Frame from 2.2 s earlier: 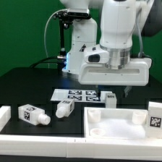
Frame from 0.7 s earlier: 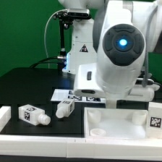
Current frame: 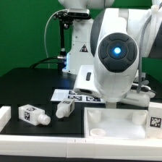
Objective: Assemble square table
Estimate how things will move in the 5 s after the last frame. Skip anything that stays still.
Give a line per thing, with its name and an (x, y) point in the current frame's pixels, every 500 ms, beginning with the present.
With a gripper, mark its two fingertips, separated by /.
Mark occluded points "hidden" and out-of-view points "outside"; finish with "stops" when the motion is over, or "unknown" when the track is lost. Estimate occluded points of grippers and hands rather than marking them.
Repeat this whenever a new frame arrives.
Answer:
white table leg: (111, 102) (110, 97) (110, 93) (109, 89) (107, 87) (106, 85) (109, 89) (106, 92) (93, 98) (100, 107) (99, 112)
gripper: (99, 99)/(121, 102) (101, 100)/(123, 105) (107, 101)/(116, 103) (99, 80)/(110, 82) (102, 81)/(114, 82) (97, 79)/(111, 79) (102, 79)/(117, 79) (102, 80)/(118, 81) (87, 87)/(102, 88) (95, 95)/(109, 96) (93, 101)/(108, 103)

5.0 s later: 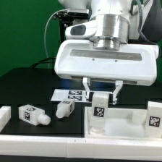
white table leg: (99, 112) (99, 115) (99, 116) (99, 116) (99, 116) (98, 116) (100, 117) stops
gripper: (93, 101)/(108, 103) (92, 105)/(106, 106) (84, 102)/(113, 105) (83, 104)/(115, 106) (83, 108)/(110, 111) (90, 108)/(103, 111) (96, 110)/(103, 114) (103, 111)/(102, 114) (101, 109)/(114, 117) (95, 110)/(120, 117) (92, 110)/(117, 115)

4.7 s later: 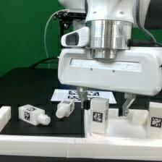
gripper: (89, 109)/(119, 115) (96, 111)/(108, 114) (101, 111)/(104, 115) (103, 112)/(105, 116) (93, 108)/(117, 116) (85, 110)/(117, 114) (93, 111)/(107, 114) (96, 111)/(101, 114) (97, 110)/(98, 114) (90, 111)/(111, 119) (83, 111)/(115, 116)

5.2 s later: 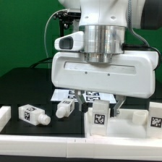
gripper: (86, 112)/(112, 116) (92, 113)/(104, 116) (96, 113)/(101, 118) (104, 113)/(99, 119) (100, 111)/(109, 121) (95, 111)/(112, 122) (90, 112)/(118, 120) (86, 112)/(114, 115) (91, 112)/(105, 115) (91, 110)/(97, 114) (92, 109)/(93, 114)

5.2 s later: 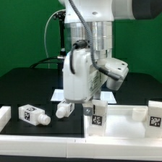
gripper: (93, 109)/(90, 114) (97, 109)/(90, 113) (110, 95)/(100, 104) (113, 93)/(104, 102) (121, 90)/(116, 99) (128, 88)/(125, 96) (118, 97)/(116, 103) (117, 98)/(117, 104) (111, 98)/(118, 105) (111, 102)/(116, 109) (110, 104)/(115, 112)

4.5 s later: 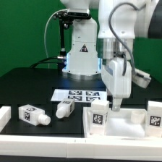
white table leg: (99, 119) (99, 119) (98, 119) (95, 118) (94, 118) (97, 116) (99, 115) (111, 112) (131, 110) (141, 104) (143, 98)
white square tabletop: (119, 124) (119, 124) (119, 124) (117, 124) (117, 124) (118, 120) (115, 119) (107, 116) (105, 113) (108, 108) (108, 102)
white table leg: (155, 120) (155, 120) (154, 121) (151, 121) (151, 121) (153, 116) (150, 113) (143, 106) (136, 97) (125, 92) (112, 88)
gripper: (111, 102)/(116, 109) (110, 104)/(115, 112) (107, 108)/(108, 116) (107, 111)/(107, 112) (107, 111)/(107, 112) (103, 107)/(104, 108) (95, 106)/(96, 107) (78, 102)/(80, 103) (75, 101)/(77, 101) (75, 99)/(77, 100) (87, 97)/(89, 97)

